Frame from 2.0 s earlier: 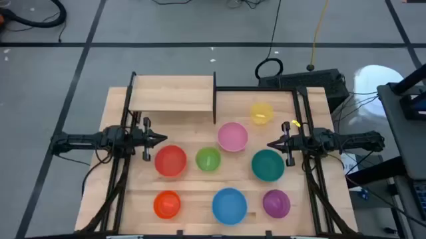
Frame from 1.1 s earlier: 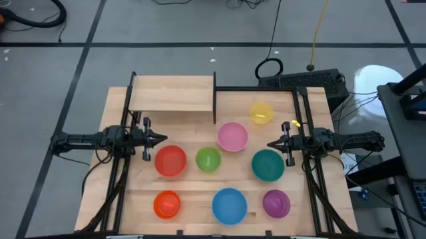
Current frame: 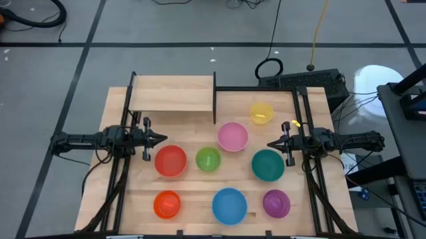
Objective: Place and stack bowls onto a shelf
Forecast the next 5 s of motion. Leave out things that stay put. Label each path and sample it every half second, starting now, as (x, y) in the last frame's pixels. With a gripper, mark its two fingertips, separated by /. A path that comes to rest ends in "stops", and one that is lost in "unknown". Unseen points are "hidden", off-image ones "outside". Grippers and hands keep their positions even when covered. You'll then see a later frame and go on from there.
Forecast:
robot's left gripper: (168, 137)/(168, 139) (168, 137)/(168, 139) (168, 137)/(168, 139) (168, 137)/(168, 139) (168, 137)/(168, 139) (168, 137)/(168, 139) (166, 135)/(166, 136) (160, 131)/(160, 132) (152, 125)/(152, 126) (156, 144)/(155, 145) (162, 152)/(162, 153)
robot's right gripper: (267, 146)/(267, 146) (267, 146)/(267, 146) (267, 146)/(267, 146) (267, 146)/(267, 146) (267, 146)/(267, 146) (267, 146)/(267, 146) (267, 146)/(267, 146) (267, 146)/(267, 146) (267, 146)/(267, 146) (267, 146)/(267, 146) (272, 138)/(272, 138)

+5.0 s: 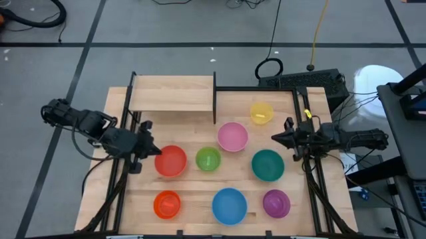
red bowl: (170, 161) (170, 161) (170, 161) (170, 161) (170, 161) (170, 161) (169, 155) (172, 146) (170, 124) (160, 102) (148, 81)
robot's left gripper: (163, 152)/(162, 154) (163, 152)/(162, 154) (161, 158)/(161, 159) (166, 170)/(162, 180) (167, 173)/(164, 182) (162, 167)/(160, 173) (163, 168)/(163, 169) (169, 162)/(169, 162) (167, 141)/(167, 141) (155, 112)/(155, 112) (150, 99)/(150, 99)
robot's right gripper: (272, 137)/(272, 137) (257, 138)/(257, 138) (241, 157)/(241, 157) (235, 172)/(235, 172) (233, 177)/(233, 177) stops

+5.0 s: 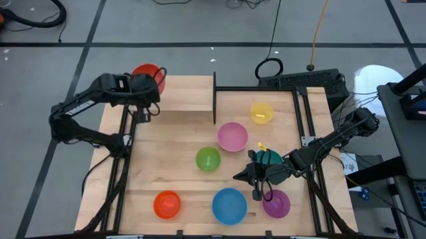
robot's left gripper: (150, 99)/(150, 99) (150, 97)/(150, 98) (149, 99)/(149, 101) (145, 98)/(146, 100) (142, 93)/(144, 101) (145, 93)/(149, 101) (161, 114)/(162, 124) (180, 135)/(180, 145) (184, 148)/(184, 158) (183, 154)/(183, 164) (182, 158)/(181, 168)
robot's right gripper: (233, 178)/(233, 178) (233, 178)/(233, 178) (233, 177)/(233, 177) (233, 178)/(233, 178) (233, 178)/(233, 178) (231, 175)/(231, 175) (233, 158)/(233, 156) (249, 128)/(252, 123) (253, 124)/(255, 118) (256, 123)/(258, 116) (257, 122)/(257, 121)

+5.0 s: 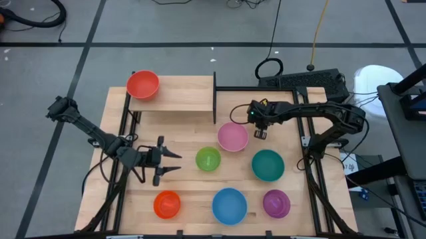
yellow bowl: (262, 114) (258, 111) (246, 94) (226, 82) (209, 78) (204, 84) (200, 88) stops
robot's left gripper: (182, 158)/(181, 168) (182, 160)/(181, 169) (182, 159)/(181, 169) (181, 159)/(180, 169) (181, 160)/(181, 170) (182, 160)/(181, 170) (185, 163)/(184, 173) (186, 164)/(186, 174) (186, 164)/(186, 174) (186, 163)/(186, 172) (180, 167)/(179, 176)
robot's right gripper: (257, 122)/(257, 121) (250, 120)/(250, 120) (241, 107)/(241, 106) (224, 97)/(224, 97) (206, 93)/(206, 93) (201, 99)/(201, 99) (200, 99)/(200, 99) (199, 99)/(200, 97) (195, 100)/(196, 94) (207, 138)/(208, 131) (215, 166)/(216, 159)

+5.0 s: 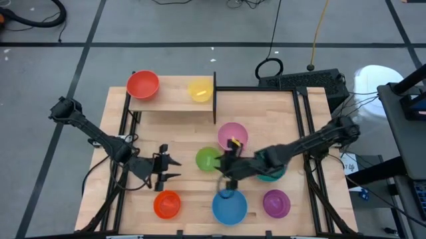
red bowl: (143, 86) (143, 86) (143, 86) (143, 86) (145, 89) (151, 91) stops
robot's left gripper: (181, 166)/(181, 175) (176, 146)/(178, 154) (158, 98)/(165, 104) (150, 89)/(157, 94) (158, 92)/(165, 97) (168, 90)/(174, 96) (177, 96)/(181, 104) (195, 92)/(199, 99) (190, 84)/(195, 91) (186, 85)/(192, 92) (181, 83)/(187, 89)
robot's right gripper: (214, 165)/(215, 158) (224, 170)/(225, 163) (225, 171)/(225, 164) (225, 171)/(225, 164) (225, 170)/(225, 163) (225, 170)/(225, 163) (224, 169)/(225, 162) (222, 156)/(225, 149) stops

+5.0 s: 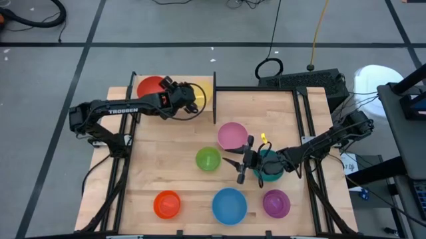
robot's left gripper: (181, 83)/(186, 89) (184, 82)/(190, 88) (187, 86)/(190, 90) (188, 87)/(191, 90) (187, 88)/(191, 90) (183, 86)/(189, 89) (184, 87)/(190, 91) (129, 80)/(136, 83) (124, 89)/(126, 89) (134, 90)/(135, 91) (135, 85)/(136, 86)

